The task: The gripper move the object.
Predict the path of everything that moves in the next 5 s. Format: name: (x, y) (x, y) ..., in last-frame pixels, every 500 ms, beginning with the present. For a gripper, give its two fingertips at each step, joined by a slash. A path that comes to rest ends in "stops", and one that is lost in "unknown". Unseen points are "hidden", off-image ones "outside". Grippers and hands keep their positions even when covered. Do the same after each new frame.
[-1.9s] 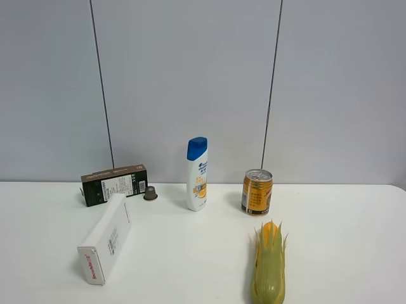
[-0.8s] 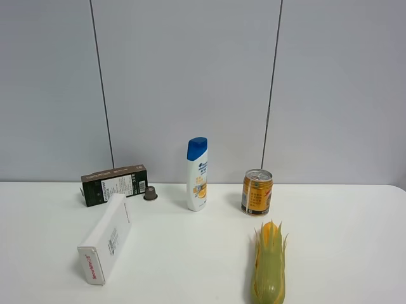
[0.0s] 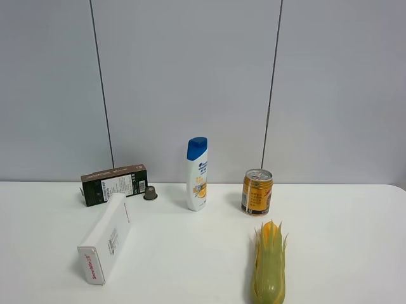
dark brown coffee box: (115, 185) (115, 185) (115, 185) (115, 185) (115, 185) (115, 185) (115, 185) (115, 184) (115, 183) (115, 182) (104, 173)
black robot gripper: outside (56, 155)/(80, 159) (91, 157)/(109, 161) (99, 181)/(115, 185) (101, 187)/(117, 194) (101, 175)/(116, 179) (99, 189)/(106, 197) (99, 188)/(106, 195) (100, 187)/(105, 193) (100, 186)/(105, 191) (91, 173)/(96, 179)

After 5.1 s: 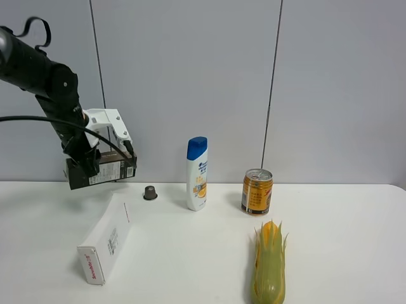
dark brown coffee box: (101, 170) (90, 114) (130, 121) (162, 192) (178, 230) (189, 240) (191, 240) (192, 244) (193, 248) stops
black robot gripper: (88, 170)/(93, 175) (77, 111)/(88, 116) (111, 114)/(135, 114) (143, 187)/(170, 186) (162, 228)/(185, 229) (173, 240)/(196, 241) (175, 242)/(197, 242) (169, 242)/(207, 239) (161, 213)/(218, 206) (134, 158)/(191, 155) (45, 115)/(99, 122)

